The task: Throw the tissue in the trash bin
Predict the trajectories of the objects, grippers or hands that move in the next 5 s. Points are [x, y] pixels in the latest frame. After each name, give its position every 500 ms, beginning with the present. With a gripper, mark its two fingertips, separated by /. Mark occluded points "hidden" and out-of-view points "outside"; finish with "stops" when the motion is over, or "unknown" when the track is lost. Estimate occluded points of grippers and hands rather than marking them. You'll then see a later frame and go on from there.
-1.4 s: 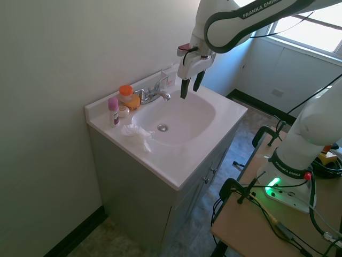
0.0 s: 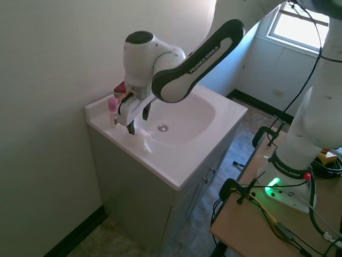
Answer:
crumpled white tissue: [137, 136] [138, 136] [139, 136] [140, 131] [159, 95] [192, 55] [224, 57] [219, 71] [215, 85] hidden hidden
robot gripper: [133, 134]/[145, 120] [131, 138]/[143, 126] [133, 138]/[141, 128] [135, 131]/[139, 125] [154, 93]/[157, 89] [190, 52]/[193, 50] [224, 54]/[228, 54] [218, 69]/[222, 69] [212, 83]/[215, 83] [207, 88]/[213, 89] [206, 81]/[217, 84]

